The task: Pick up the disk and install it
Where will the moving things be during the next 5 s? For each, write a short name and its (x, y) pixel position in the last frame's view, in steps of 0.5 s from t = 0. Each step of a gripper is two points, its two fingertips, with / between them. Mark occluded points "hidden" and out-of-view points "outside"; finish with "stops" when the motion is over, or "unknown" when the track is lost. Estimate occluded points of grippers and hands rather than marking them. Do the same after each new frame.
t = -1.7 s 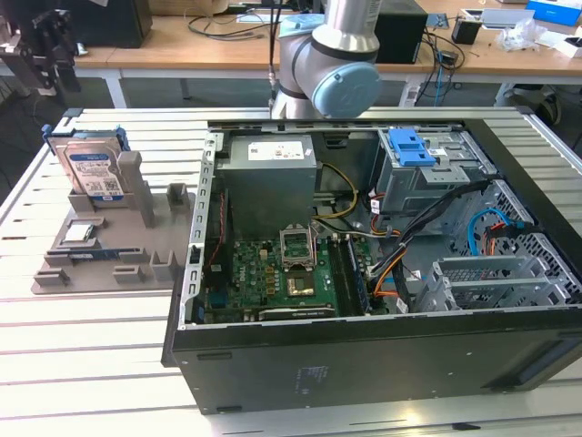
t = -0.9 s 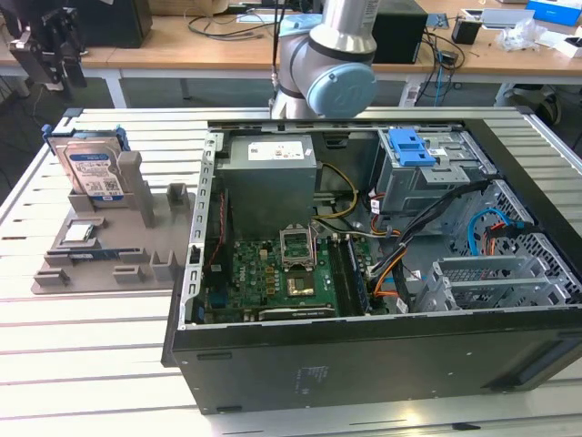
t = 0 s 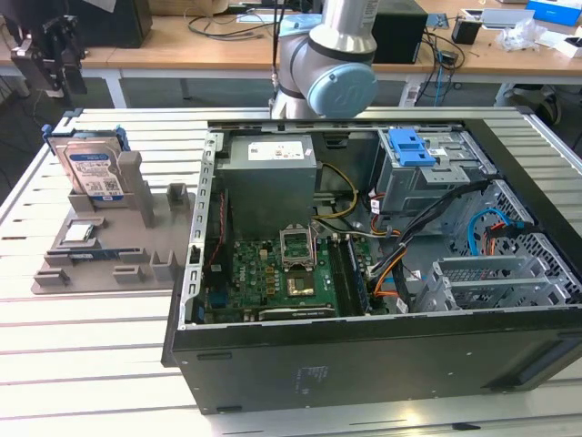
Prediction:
black robot gripper: (56, 96)/(79, 92) (52, 102)/(75, 98) (48, 110)/(72, 105) (51, 122)/(71, 113) (57, 134)/(73, 121) (63, 143)/(75, 129) (66, 148)/(76, 134) (68, 153)/(77, 138) (71, 157)/(79, 142) (74, 161)/(80, 147) (75, 163)/(80, 149)

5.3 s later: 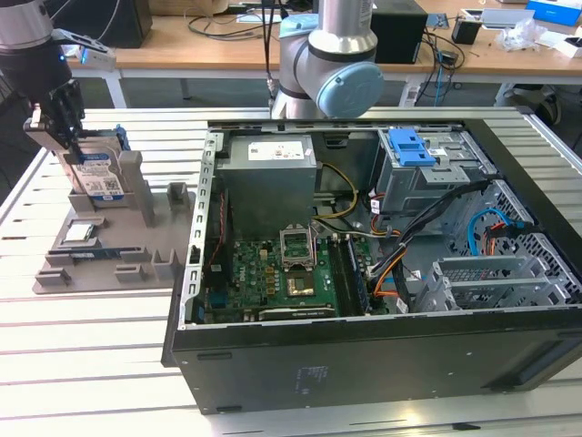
hard disk in blue caddy: (95, 168) (95, 168) (94, 167) (94, 166) (92, 161) (90, 156) (88, 151) (85, 144) (83, 137) (80, 128) (77, 119)
black robot gripper: (75, 163)/(80, 149) (75, 163)/(80, 149) (74, 162)/(80, 148) (74, 161)/(79, 147) (71, 156)/(76, 141) (68, 150)/(74, 136) (66, 144)/(71, 131) (62, 137)/(69, 124) (58, 129)/(65, 117) (53, 120)/(60, 108) (48, 110)/(55, 98)

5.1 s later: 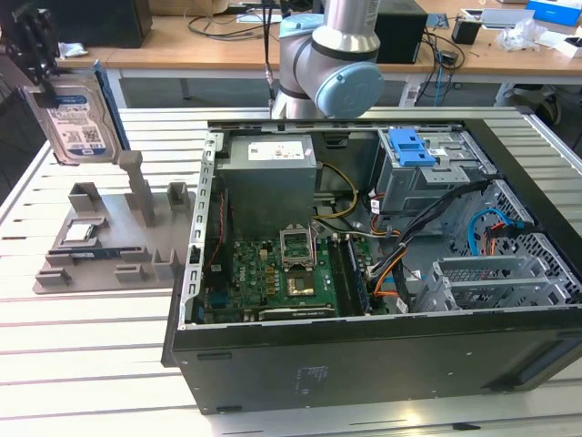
hard disk in blue caddy: (76, 117) (73, 108) (70, 99) (66, 90) (62, 79) (57, 67) (52, 54) (48, 42) (43, 28) (39, 17) (37, 12)
black robot gripper: (47, 107)/(55, 96) (42, 97)/(50, 86) (38, 87)/(45, 76) (33, 77)/(41, 67) (27, 64)/(35, 55) (20, 51)/(29, 42) (14, 37)/(23, 28) (8, 24)/(17, 15) outside outside outside

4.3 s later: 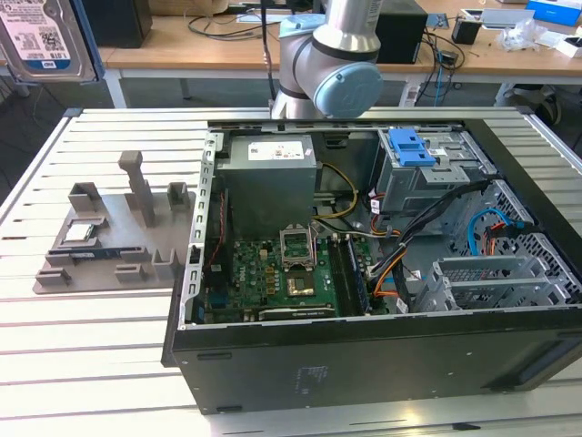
hard disk in blue caddy: (40, 19) (38, 14) (36, 10) (34, 5) (37, 2) (46, 1) (56, 1) (65, 0) (90, 0) (116, 0) (138, 0)

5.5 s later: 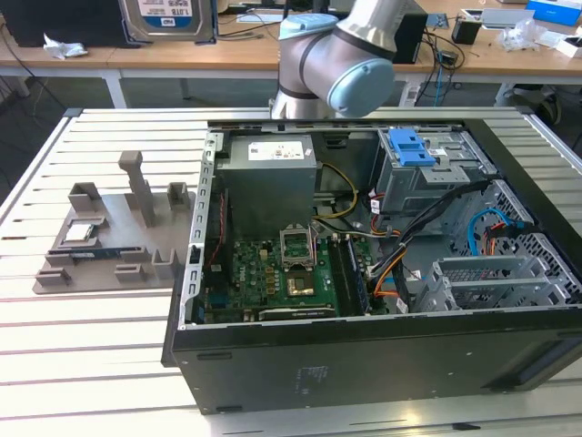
hard disk in blue caddy: (166, 0) (179, 2) (192, 6) (204, 12) (216, 19) (226, 26) (242, 34) (253, 40) (261, 45) (268, 49) (276, 54)
black robot gripper: outside outside outside outside outside outside (226, 7)/(229, 1) (232, 10)/(234, 3) (240, 15)/(242, 5) (246, 19)/(248, 9) (255, 24)/(256, 13)

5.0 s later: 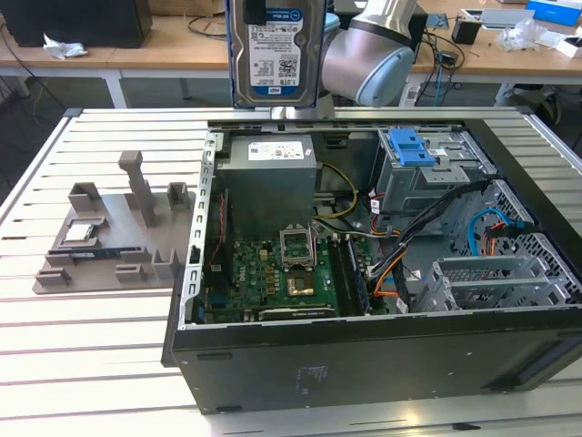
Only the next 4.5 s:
hard disk in blue caddy: (276, 54) (282, 56) (289, 58) (297, 61) (304, 63) (311, 65) (315, 67) (320, 69) (324, 72) (328, 74)
black robot gripper: (255, 24)/(256, 13) (262, 27)/(263, 16) (270, 29)/(271, 18) (278, 32)/(278, 21) (286, 34)/(286, 23) (294, 37)/(294, 26) (298, 40)/(298, 29) (303, 43)/(302, 31) (307, 45)/(307, 34) (312, 48)/(311, 36)

